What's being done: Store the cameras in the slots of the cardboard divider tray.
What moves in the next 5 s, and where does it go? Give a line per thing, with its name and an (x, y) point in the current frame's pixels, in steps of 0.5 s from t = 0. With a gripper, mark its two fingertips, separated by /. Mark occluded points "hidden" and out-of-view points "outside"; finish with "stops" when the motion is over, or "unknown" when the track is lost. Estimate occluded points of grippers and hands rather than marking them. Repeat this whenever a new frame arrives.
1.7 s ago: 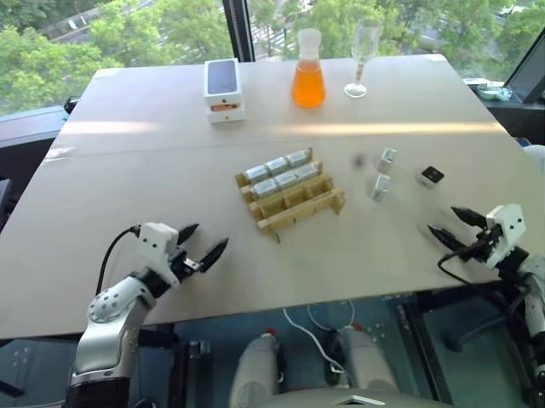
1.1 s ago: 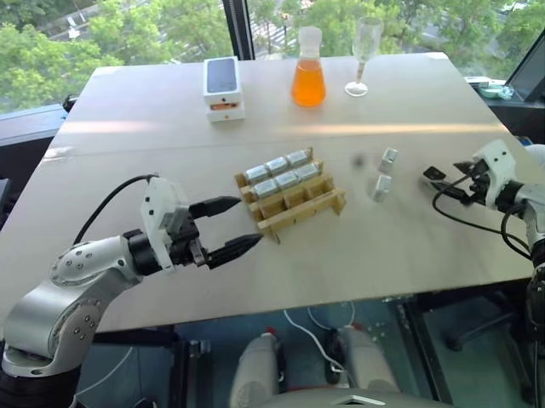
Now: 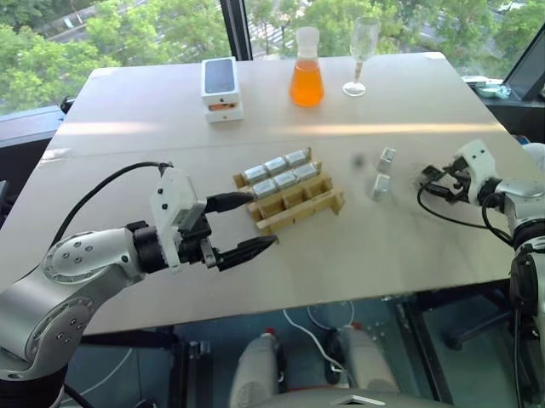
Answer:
small black-faced camera: (431, 177) (427, 177) (406, 158) (352, 166) (313, 176) (301, 177) (282, 193) (273, 202) (273, 201) (272, 204) (270, 205)
left gripper: (254, 196)/(278, 238) (252, 196)/(276, 236) (258, 179)/(282, 213) (284, 161)/(307, 187) (305, 157)/(322, 175) (298, 164)/(310, 178) (280, 182)/(292, 195) (271, 193)/(283, 206) (272, 193)/(283, 206) (274, 184)/(285, 207) (267, 181)/(280, 211)
right gripper: (421, 184)/(442, 168) (418, 184)/(432, 172) (397, 167)/(409, 149) (342, 160)/(352, 166) (302, 159)/(313, 184) (317, 160)/(322, 198) (339, 220)/(346, 216) (350, 268)/(363, 231) (358, 267)/(372, 229) (361, 240)/(383, 208) (363, 203)/(393, 190)

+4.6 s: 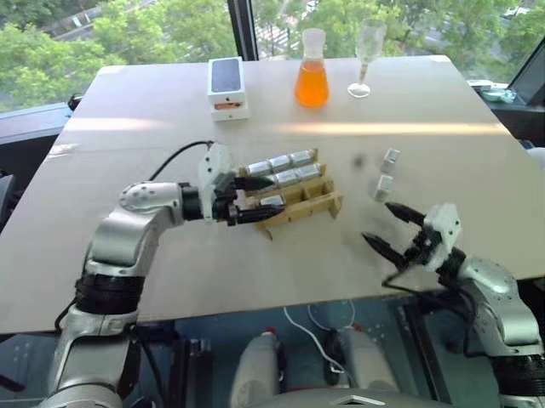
small silver camera: (383, 187) (383, 187) (360, 179) (320, 167) (295, 189) (290, 196) stops
left gripper: (274, 182)/(285, 207) (265, 180)/(278, 212) (253, 187)/(269, 217) (238, 197)/(256, 224) (221, 224)/(246, 247) (219, 227)/(246, 248) (218, 225)/(245, 246) (219, 221)/(246, 243) (227, 214)/(253, 236) (232, 205)/(256, 228) (236, 203)/(260, 226)
right gripper: (361, 233)/(385, 203) (363, 196)/(396, 187) (347, 183)/(367, 175) (317, 174)/(318, 161) (297, 197)/(300, 178) (293, 205)/(294, 185) (294, 201)/(295, 183) (294, 201)/(294, 184) (301, 207)/(295, 169) (353, 163)/(368, 133) (357, 160)/(379, 142)

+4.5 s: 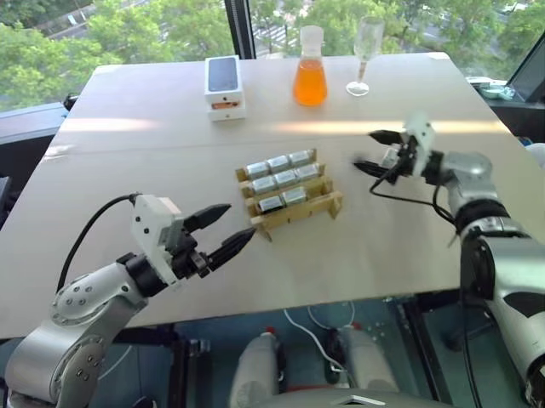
small silver camera: (387, 160) (384, 161) (380, 163) (367, 164) (340, 173) (314, 183) (313, 193) (309, 187) (311, 196) stops
left gripper: (232, 205)/(256, 228) (236, 203)/(260, 226) (240, 202)/(263, 225) (241, 205)/(262, 229) (241, 215)/(262, 240) (241, 226)/(262, 251) (236, 231)/(258, 257) (234, 228)/(257, 252) (234, 224)/(257, 250) (235, 221)/(258, 247) (235, 217)/(258, 243)
right gripper: (353, 163)/(368, 133) (357, 160)/(379, 142) (362, 156)/(389, 150) (359, 161)/(374, 157) (334, 177)/(340, 167) (308, 193)/(306, 177) (308, 202)/(304, 187) (303, 196)/(302, 177) (306, 205)/(301, 189) (311, 208)/(305, 185) (319, 212)/(309, 180)

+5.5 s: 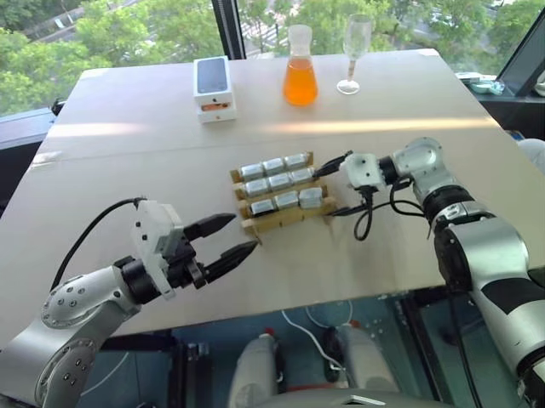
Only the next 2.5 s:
left gripper: (237, 215)/(259, 241) (243, 216)/(264, 242) (249, 213)/(269, 240) stops
right gripper: (326, 215)/(313, 176) (339, 208)/(339, 167) (332, 211)/(334, 169) (324, 213)/(327, 172) (321, 208)/(322, 184) (318, 202)/(317, 197)

